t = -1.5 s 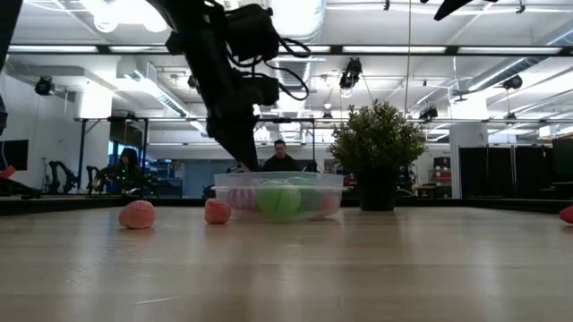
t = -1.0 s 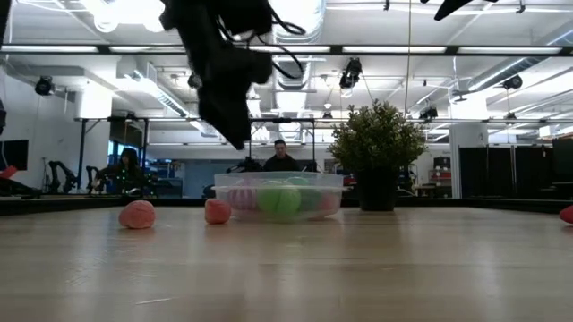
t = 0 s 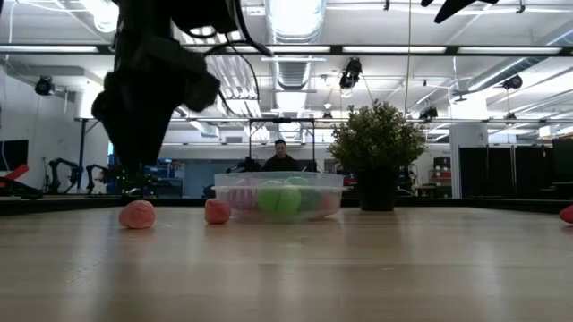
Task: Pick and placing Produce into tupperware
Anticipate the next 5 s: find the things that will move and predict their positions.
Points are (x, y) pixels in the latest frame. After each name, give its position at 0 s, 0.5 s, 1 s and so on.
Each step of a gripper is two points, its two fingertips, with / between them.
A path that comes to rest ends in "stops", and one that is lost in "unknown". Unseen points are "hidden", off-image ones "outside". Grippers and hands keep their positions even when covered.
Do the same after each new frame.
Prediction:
round pink toy fruit: (137, 215) (137, 215) (137, 215) (137, 215) (137, 215) (136, 215) (209, 159) (251, 169) (266, 184) (264, 192) (264, 192)
robot's left gripper: (138, 181)/(153, 171) (140, 222)/(156, 220) (133, 230)/(145, 228) (143, 234)/(154, 233) (140, 236)/(151, 235) (144, 232)/(151, 231) (208, 176)/(216, 171) (265, 159)/(272, 156) (256, 158)/(270, 152) (221, 160)/(243, 152) (210, 182)/(235, 176)

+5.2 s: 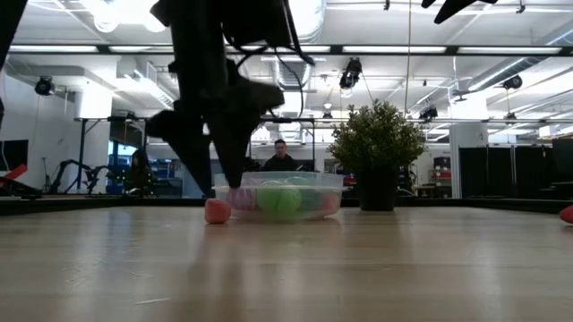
small red toy fruit: (218, 211) (218, 211) (217, 211) (233, 182) (262, 148) (274, 173) (273, 183) stops
robot's left gripper: (218, 192)/(243, 186) (208, 223)/(232, 223) (219, 222)/(235, 222) (220, 218)/(232, 217) (268, 136)/(279, 129) (272, 149)/(287, 142) (275, 142)/(295, 131) (273, 20)/outside outside outside outside
robot's right gripper: (422, 10)/(433, 24) (422, 10)/(434, 24) (422, 10)/(433, 24) (422, 10)/(433, 24) (422, 10)/(433, 24) (421, 10)/(433, 24) (421, 10)/(433, 24) (423, 6)/(435, 22) outside outside outside

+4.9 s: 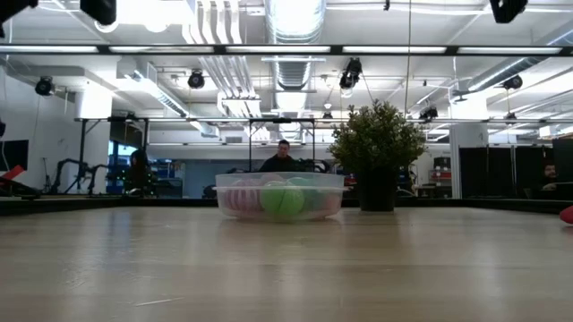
robot's left gripper: outside outside (127, 51)/(98, 20) (131, 68)/(104, 39) stops
robot's right gripper: outside outside outside/(468, 0) (473, 15)/(451, 42) (464, 52)/(445, 74) (464, 85)/(445, 103) (463, 87)/(445, 107) (489, 48)/(459, 79) outside stops

